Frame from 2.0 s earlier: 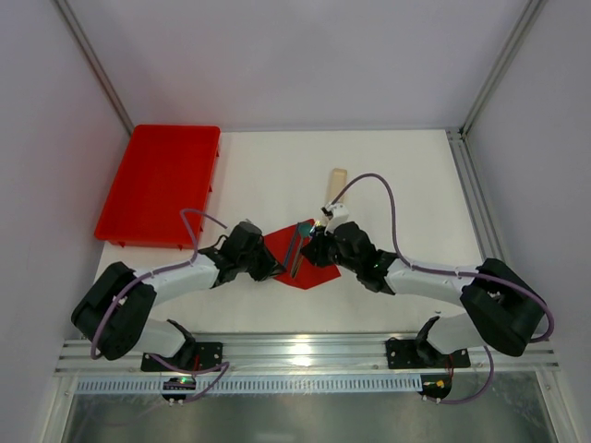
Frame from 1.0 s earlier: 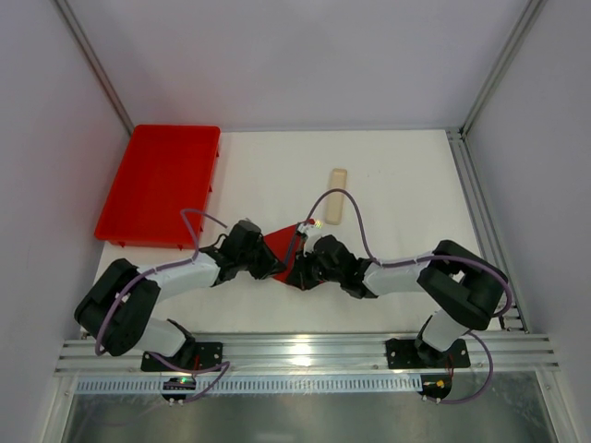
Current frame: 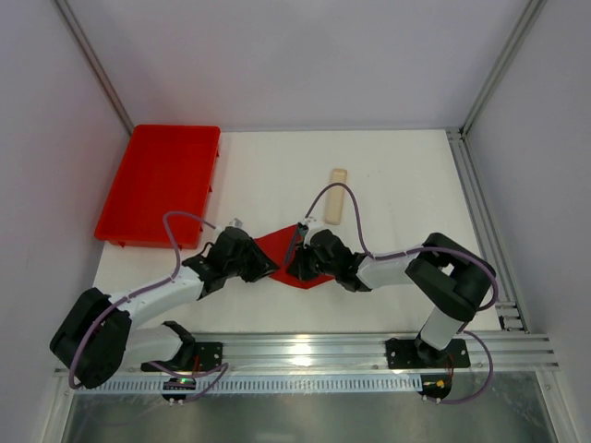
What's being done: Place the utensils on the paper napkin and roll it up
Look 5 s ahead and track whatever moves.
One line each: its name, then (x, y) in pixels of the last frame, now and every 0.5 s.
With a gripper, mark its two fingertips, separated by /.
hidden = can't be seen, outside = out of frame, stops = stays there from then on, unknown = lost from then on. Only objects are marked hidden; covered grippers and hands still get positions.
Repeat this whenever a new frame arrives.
robot's left gripper: (274, 269)/(277, 266) (282, 270)/(283, 269) (285, 274)/(285, 273) (285, 274)/(285, 274) (287, 272)/(287, 272) (288, 270)/(288, 270) (289, 271)/(289, 271) (291, 274)/(291, 274) stops
robot's right gripper: (288, 270)/(288, 270) (289, 268)/(289, 268) (289, 267)/(289, 267) (296, 274)/(296, 274) (296, 275)/(296, 275) (293, 280)/(293, 280) (293, 280)/(293, 280) (295, 278)/(295, 278) (296, 278)/(296, 278) (320, 258)/(323, 259) (340, 270)/(354, 273)

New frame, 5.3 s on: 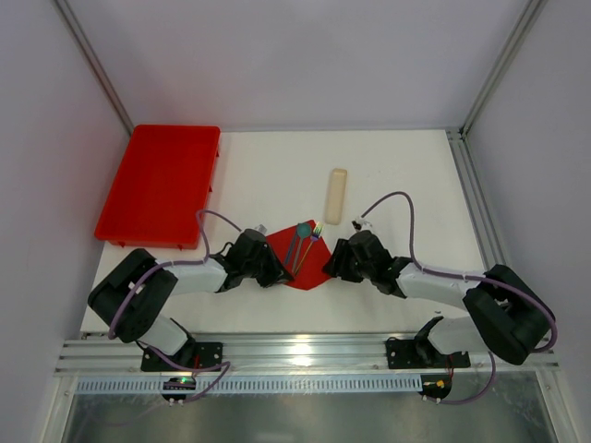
red paper napkin: (299, 256) (298, 255) (296, 255) (296, 255) (296, 255) (296, 255) (296, 255) (295, 254) (291, 253) (289, 252) (286, 252)
robot's right gripper: (324, 269)/(336, 272) (311, 269)/(321, 272) (307, 266)/(315, 268) (314, 261)/(320, 263) (312, 260)/(318, 262) (314, 262)/(320, 264) (315, 263)/(319, 265) (321, 263)/(322, 263) (307, 258)/(307, 258) (300, 253)/(300, 253) (291, 248)/(291, 248)

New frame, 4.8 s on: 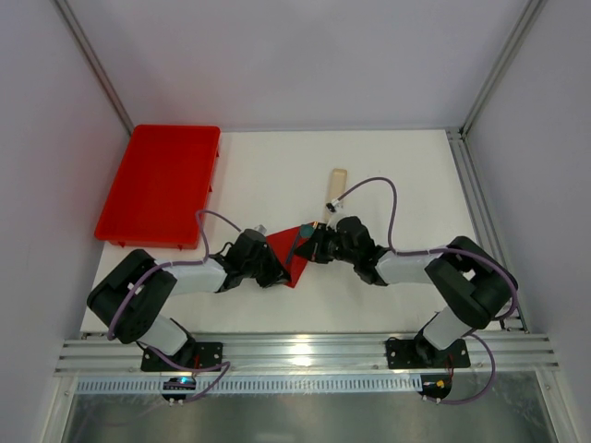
red paper napkin: (287, 252) (285, 252) (283, 252) (282, 251) (280, 249) (278, 247) stops
robot's left gripper: (292, 278)/(292, 278) (291, 278)/(291, 278) (284, 274)/(285, 274) (279, 274)/(279, 274) (279, 274)/(279, 274) (275, 274)/(276, 274) (271, 265)/(271, 265) (276, 261)/(276, 261) stops
robot's right gripper: (295, 251)/(295, 251) (287, 248)/(287, 248) (285, 248)/(285, 248) (284, 248)/(284, 248) (277, 242)/(277, 242) (275, 246)/(275, 246) (274, 247)/(274, 247) (273, 245)/(273, 245) (271, 245)/(273, 245) (271, 243)/(279, 243) (271, 242)/(271, 242)

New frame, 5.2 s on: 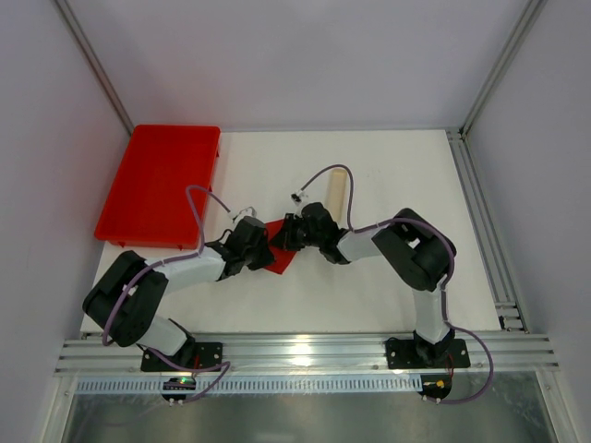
red paper napkin: (275, 245) (275, 245) (276, 246) (277, 249) (280, 250) (282, 251) (284, 250) stops
robot's left gripper: (274, 258)/(274, 258) (274, 259)/(274, 259) (261, 234)/(262, 234) (269, 241)/(270, 241) (272, 246)/(272, 246) (275, 245)/(275, 245) stops
robot's right gripper: (270, 243)/(270, 243) (269, 244)/(269, 244) (269, 246)/(269, 246) (273, 250)/(273, 250) (276, 254)/(276, 254) (278, 268)/(278, 268) (277, 271)/(277, 271) (278, 276)/(278, 276) (284, 282)/(284, 282) (284, 236)/(284, 236) (287, 247)/(287, 247)

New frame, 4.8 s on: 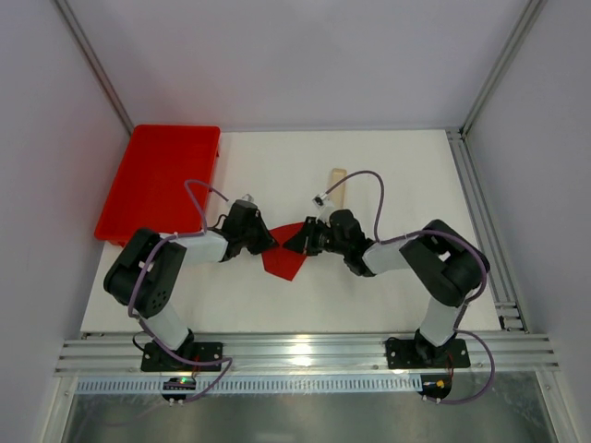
red paper napkin: (287, 250) (287, 250) (287, 250) (287, 250) (287, 250) (287, 251) (285, 253) (284, 254) (284, 258) (287, 267) (291, 271)
teal spoon: hidden (301, 242) (301, 242) (301, 242) (301, 242) (300, 243) (298, 244) hidden hidden (297, 254) hidden
robot's left gripper: (277, 244)/(277, 244) (277, 244)/(277, 244) (277, 244)/(277, 244) (277, 244)/(277, 244) (277, 244)/(277, 244) (276, 246)/(276, 246) (275, 248)/(275, 248) (275, 249)/(275, 249) (275, 254)/(275, 254) (276, 265)/(276, 265) (278, 271)/(278, 271)
robot's right gripper: (285, 244)/(285, 244) (294, 245)/(294, 245) (300, 237)/(300, 237) (303, 234)/(303, 234) (307, 230)/(307, 230) (308, 229)/(308, 229) (296, 240)/(296, 240) (280, 259)/(280, 259) (278, 262)/(278, 262) (280, 269)/(280, 269) (286, 260)/(287, 260)

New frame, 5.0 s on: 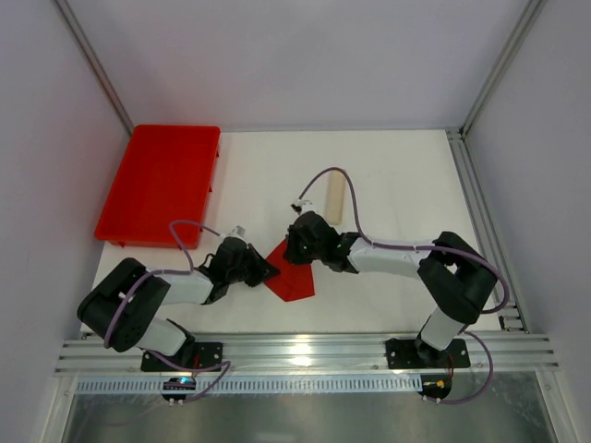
robot's right gripper: (285, 255)/(286, 255) (285, 241)/(301, 237) (289, 246)/(308, 240) (290, 248)/(309, 242) (291, 246)/(307, 241) (293, 242)/(312, 235) (297, 270)/(297, 270) (291, 275)/(291, 275) (292, 277)/(292, 277) (294, 282)/(294, 282) (291, 282)/(291, 282)

